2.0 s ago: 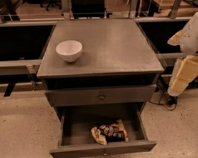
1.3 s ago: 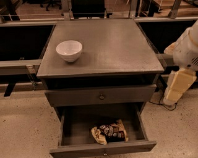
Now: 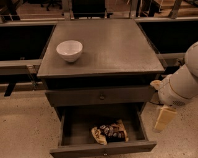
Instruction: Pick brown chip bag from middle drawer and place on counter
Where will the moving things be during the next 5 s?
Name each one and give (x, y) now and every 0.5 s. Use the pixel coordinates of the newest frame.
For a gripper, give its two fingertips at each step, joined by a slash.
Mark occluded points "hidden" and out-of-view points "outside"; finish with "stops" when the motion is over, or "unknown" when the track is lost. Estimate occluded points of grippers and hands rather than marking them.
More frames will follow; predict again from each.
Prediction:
robot gripper: (151, 84)/(156, 131) (136, 108)/(142, 151) (128, 119)/(136, 157) (123, 119)/(131, 156) (116, 114)/(120, 151) (110, 114)/(113, 148) (104, 117)/(105, 144) (104, 120)/(104, 139) (106, 117)/(104, 143) (104, 121)/(104, 144) (103, 126)/(104, 138)

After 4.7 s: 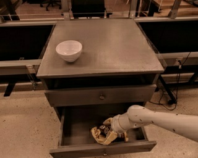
brown chip bag: (110, 132) (109, 132) (108, 133) (106, 133) (108, 125) (115, 113) (124, 96) (120, 86) (122, 85) (124, 66) (122, 40)
robot gripper: (103, 123)/(104, 144) (103, 127)/(104, 135) (103, 129)/(105, 133) (104, 128)/(105, 133) (107, 117)/(109, 122) (113, 100)/(114, 105) (121, 80)/(122, 85) (118, 70)/(119, 75) (119, 69)/(121, 74) (124, 47)/(125, 52) (122, 22)/(123, 27)

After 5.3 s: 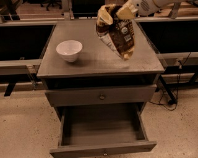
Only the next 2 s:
brown chip bag: (116, 31) (119, 34) (122, 35) (116, 45) (116, 45)
robot gripper: (117, 11)/(117, 15) (118, 15)/(119, 19) (119, 17)/(120, 20) (118, 11)/(116, 24) (124, 2)/(120, 24)

